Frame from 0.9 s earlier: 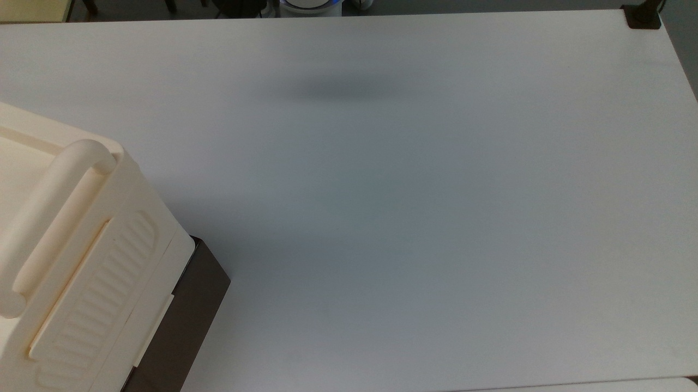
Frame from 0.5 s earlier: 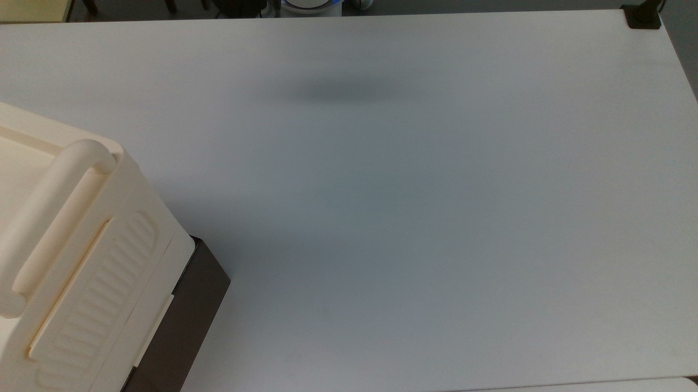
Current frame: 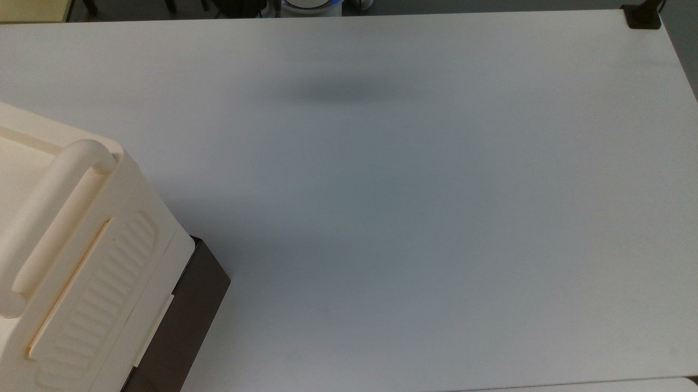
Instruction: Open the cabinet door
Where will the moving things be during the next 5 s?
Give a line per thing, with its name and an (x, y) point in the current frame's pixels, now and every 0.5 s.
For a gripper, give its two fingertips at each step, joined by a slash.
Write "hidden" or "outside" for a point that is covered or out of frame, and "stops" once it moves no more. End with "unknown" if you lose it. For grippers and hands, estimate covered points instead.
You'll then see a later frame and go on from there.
gripper: (214, 5)/(280, 5) (215, 5)/(280, 5) (212, 15)/(278, 16) (214, 46)/(278, 47) (225, 97)/(267, 99) (189, 117)/(230, 123) (151, 147)/(187, 156) (121, 153)/(156, 163) (110, 168)/(146, 180) (119, 176)/(130, 180) (119, 173)/(130, 177)

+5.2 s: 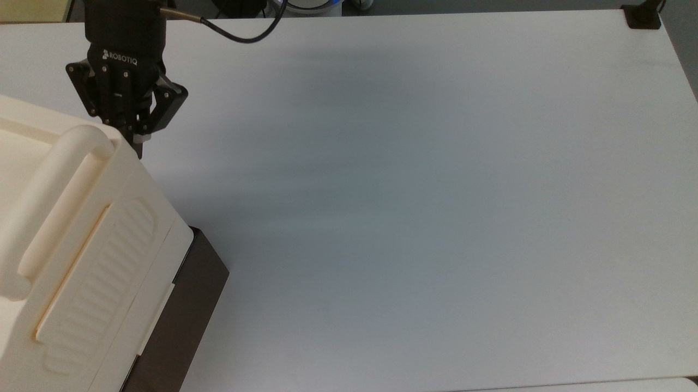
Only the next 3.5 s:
cream cabinet door: hidden (72, 131) (74, 107) (68, 72) (45, 45) (28, 39) (22, 37) (22, 37)
gripper: (122, 159)/(132, 163) (133, 127)/(143, 131) (140, 87)/(150, 90) (117, 11)/(133, 15) outside outside outside (238, 5)/(303, 6)

